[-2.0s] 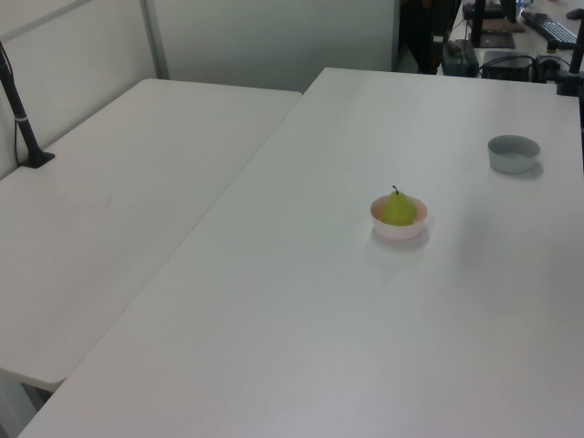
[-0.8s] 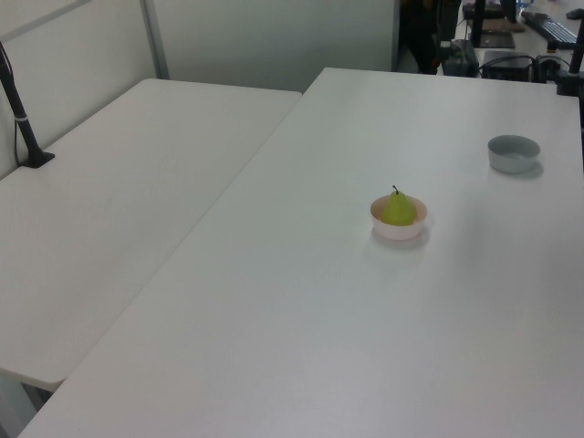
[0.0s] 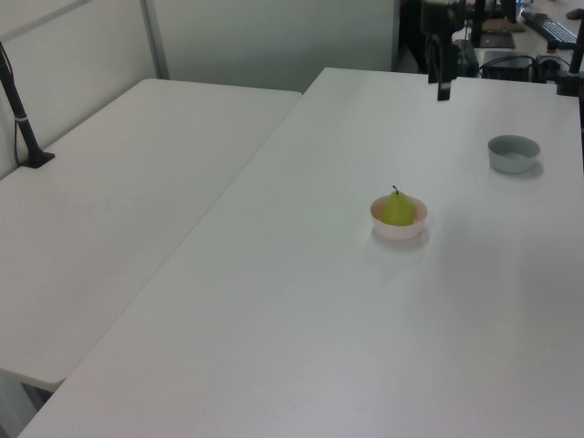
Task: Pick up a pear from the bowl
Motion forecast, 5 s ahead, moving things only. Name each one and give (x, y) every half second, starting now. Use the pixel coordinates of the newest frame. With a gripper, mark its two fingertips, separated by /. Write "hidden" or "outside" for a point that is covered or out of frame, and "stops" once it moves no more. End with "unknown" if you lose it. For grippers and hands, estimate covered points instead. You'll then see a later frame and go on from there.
green pear: (399, 210) (399, 210) (399, 210) (399, 210) (399, 210) (397, 210) (395, 200) (403, 151) (421, 108) (431, 78) (429, 63)
gripper: (434, 84)/(442, 100) (413, 133)/(409, 152) (408, 168)/(406, 190) (404, 188)/(403, 213) (398, 200)/(397, 221) (397, 201)/(397, 220) (396, 189)/(395, 209) (406, 140)/(402, 158) (422, 96)/(417, 110) (436, 67)/(435, 78) (430, 54)/(432, 66)

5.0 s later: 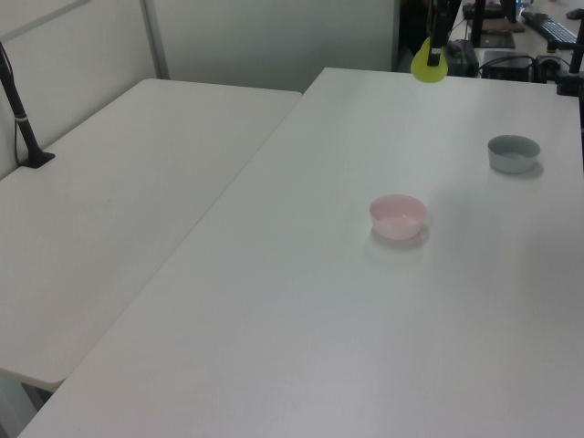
green pear: (429, 63) (422, 73) (414, 93) (410, 117) (411, 138) stops
gripper: (431, 54)/(432, 66) (429, 62)/(428, 73) (416, 85)/(414, 97) (413, 109)/(410, 122) (415, 129)/(412, 142) (415, 132)/(412, 145) (414, 124)/(410, 140) (421, 89)/(416, 104) (441, 54)/(431, 67) (448, 44)/(437, 57) (443, 43)/(434, 56)

